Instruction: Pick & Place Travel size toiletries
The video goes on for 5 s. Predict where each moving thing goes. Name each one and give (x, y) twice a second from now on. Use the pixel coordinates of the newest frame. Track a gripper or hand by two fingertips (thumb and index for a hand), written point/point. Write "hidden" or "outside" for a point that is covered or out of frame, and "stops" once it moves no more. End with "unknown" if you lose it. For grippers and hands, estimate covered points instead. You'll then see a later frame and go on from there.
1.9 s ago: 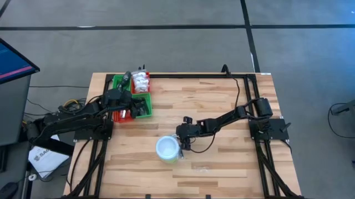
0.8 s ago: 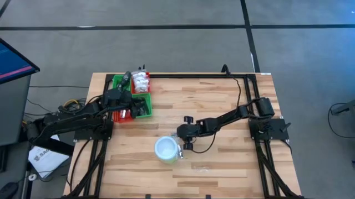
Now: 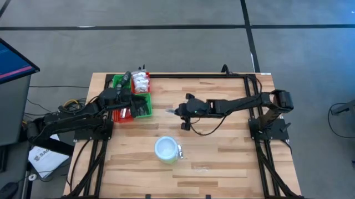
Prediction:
small silver-blue toiletry packet: (171, 111) (168, 107) (165, 102) (163, 99) (163, 99) (163, 99) (160, 99) (145, 98) hidden hidden hidden
robot's left gripper: (146, 98)/(147, 102) (148, 97)/(148, 101) (155, 98)/(155, 103) (159, 97)/(159, 102) (166, 97)/(166, 102) (166, 98)/(166, 100) (161, 96)/(161, 98) (146, 97)/(147, 98) (141, 97)/(142, 97) (131, 98)/(132, 98) (125, 106)/(127, 106)
robot's right gripper: (175, 113)/(175, 111) (168, 103)/(169, 101) (167, 102)/(167, 100) (167, 102)/(167, 100) (167, 102)/(167, 100) (166, 105)/(168, 100) (171, 103)/(172, 100) (178, 105)/(179, 102) (188, 109)/(189, 106) (188, 110)/(190, 107) (192, 117)/(193, 114)

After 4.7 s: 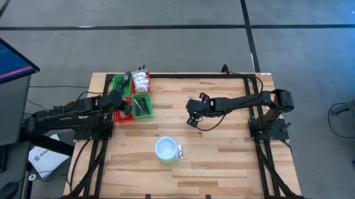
small silver toiletry packet: (180, 151) (180, 151) (180, 151) (180, 151) (180, 151) (180, 151) (180, 151) (179, 151) (177, 151) (176, 149) (179, 135)
white round plastic container: (166, 150) (166, 150) (166, 150) (166, 150) (166, 150) (166, 150) (166, 150) (165, 151) (163, 153) (160, 157) (160, 157)
robot's left gripper: (126, 102)/(127, 102) (123, 107)/(125, 108) (124, 109)/(126, 110) (125, 109)/(128, 111) (127, 107)/(131, 110) (127, 107)/(132, 109) (128, 107)/(133, 109) (129, 106)/(133, 109) (129, 106)/(133, 109) (129, 106)/(134, 109) (133, 104)/(137, 106)
robot's right gripper: (189, 111)/(191, 108) (193, 123)/(194, 120) (189, 140)/(190, 137) (189, 151)/(189, 148) (186, 158)/(186, 151) (183, 160)/(183, 150) (181, 162)/(181, 152) (180, 160)/(180, 150) (179, 158)/(180, 149) (181, 152)/(181, 150) (185, 139)/(185, 137)

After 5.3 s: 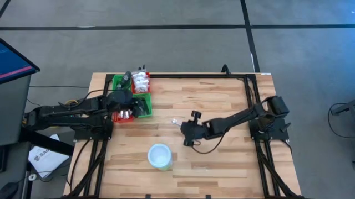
small silver toiletry packet: (177, 123) (170, 107) (165, 100) (164, 99) (163, 99) (163, 99) (163, 100) (154, 97) (136, 96) (132, 99) (127, 102)
robot's left gripper: (139, 99)/(143, 103) (146, 95)/(149, 99) (153, 95)/(154, 100) (162, 97)/(162, 103) (162, 96)/(162, 102) (166, 99)/(166, 103) (166, 100)/(166, 101) (156, 96)/(156, 97) (139, 94)/(140, 95) (131, 99)/(132, 100) (127, 102)/(128, 102)
robot's right gripper: (183, 127)/(183, 126) (175, 108)/(176, 107) (168, 103)/(169, 101) (168, 103)/(168, 101) (168, 103)/(168, 101) (168, 103)/(168, 101) (168, 104)/(169, 100) (172, 102)/(173, 98) (180, 99)/(182, 95) (185, 97)/(187, 94) (186, 99)/(187, 96)

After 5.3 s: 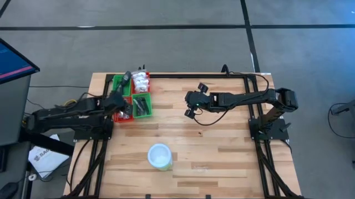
robot's left gripper: (127, 104)/(128, 104) (125, 106)/(126, 106) (124, 107)/(126, 108) (123, 107)/(127, 109) (126, 101)/(131, 105) (139, 99)/(143, 104) (143, 103)/(146, 109) (139, 107)/(141, 113) (138, 108)/(139, 113) (140, 110)/(141, 115) (141, 111)/(143, 116)
robot's right gripper: (186, 100)/(188, 96) (186, 100)/(188, 97) (187, 101)/(188, 98) (188, 102)/(189, 99) (192, 101)/(194, 98) (205, 103)/(206, 100) (214, 104)/(216, 100) (221, 106)/(222, 102) (226, 108)/(227, 104) (223, 110)/(224, 107) (223, 110)/(224, 107)

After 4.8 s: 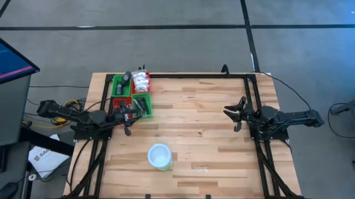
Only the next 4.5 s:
human hand: outside outside outside (1, 198)/(11, 192) (0, 193)/(12, 183) (1, 188)/(11, 183) stops

